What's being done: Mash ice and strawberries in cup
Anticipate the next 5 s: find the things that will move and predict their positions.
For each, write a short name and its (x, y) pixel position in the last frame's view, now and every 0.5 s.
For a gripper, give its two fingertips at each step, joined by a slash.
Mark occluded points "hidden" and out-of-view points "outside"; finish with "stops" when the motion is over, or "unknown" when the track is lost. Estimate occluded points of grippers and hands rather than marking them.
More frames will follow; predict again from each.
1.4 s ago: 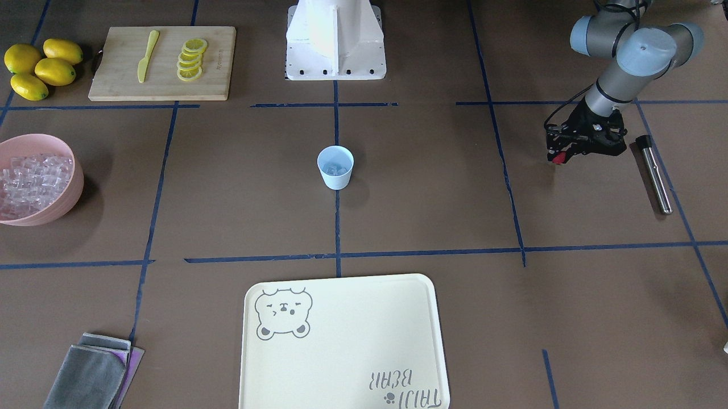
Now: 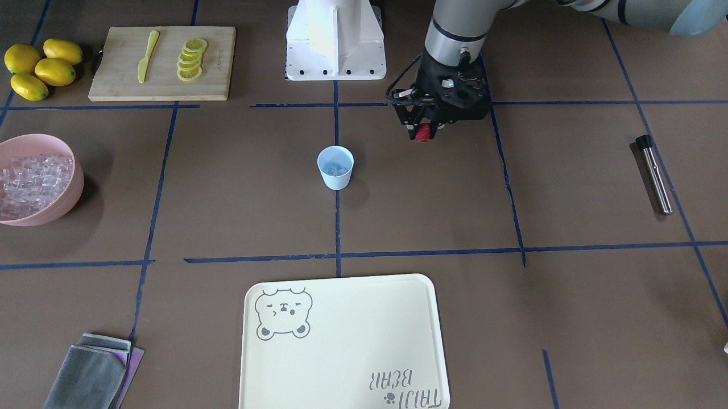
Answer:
red strawberry: (422, 133) (383, 133) (343, 133) (333, 149) (331, 167) stops
robot's left gripper: (430, 136)/(414, 136) (366, 138)/(351, 140) (346, 135)/(331, 137) (341, 137)/(324, 140) (353, 133)/(313, 138) (433, 149)/(388, 147) (619, 176)/(569, 165) outside/(690, 149) outside/(703, 176) (711, 186)/(672, 182) (689, 188)/(653, 184)

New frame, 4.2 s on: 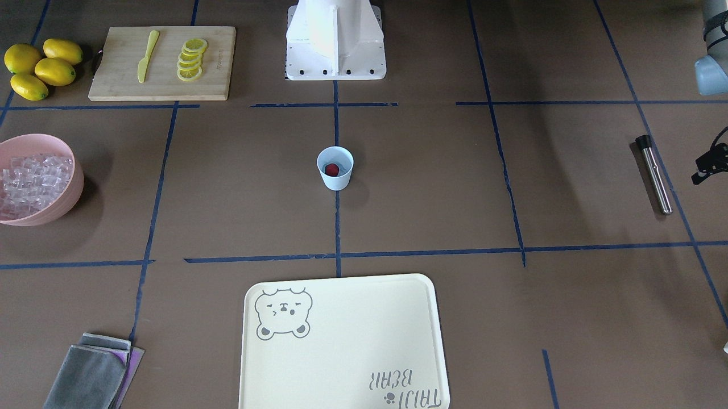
steel muddler with black tip: (654, 174) (654, 174) (654, 174) (652, 174) (650, 175) (634, 180) (597, 183) (503, 151) (408, 118) (323, 90) (327, 110)
robot's left gripper: outside/(696, 181) (702, 186)/(665, 182) (682, 189)/(646, 185) (671, 189)/(640, 185) (658, 191)/(643, 189) (648, 195)/(637, 192) (606, 208)/(593, 200) (499, 180)/(489, 167) (366, 123)/(359, 109) (316, 88)/(311, 75) (324, 112)/(320, 100)

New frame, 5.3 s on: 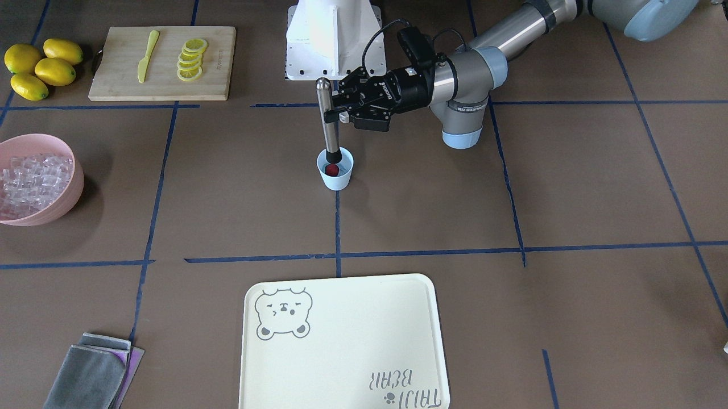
steel muddler with black tip: (329, 120) (327, 122) (331, 130) (332, 132) (330, 128) (348, 129) (371, 131) (426, 141) (550, 167) (618, 176) (657, 177)
robot's left gripper: (323, 117)/(319, 106) (321, 118)/(316, 107) (326, 129)/(321, 119) (327, 131)/(323, 120) (327, 125)/(322, 114) (308, 110)/(300, 99) (324, 115)/(315, 105) (408, 157)/(398, 149) (546, 182)/(532, 175) (685, 174)/(665, 171) (712, 174)/(695, 174)

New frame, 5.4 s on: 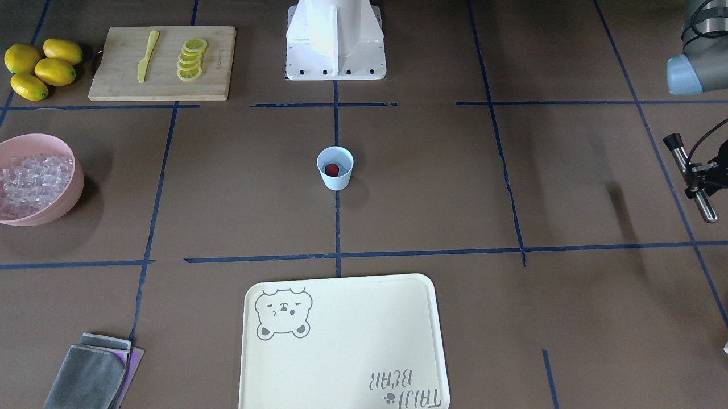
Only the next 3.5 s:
steel muddler with black tip: (690, 177) (667, 177) (651, 178) stops
robot's left gripper: (704, 194)/(690, 194) (667, 195)/(654, 195) (659, 194)/(647, 194) (669, 195)/(636, 194) (685, 190)/(646, 182) outside outside outside

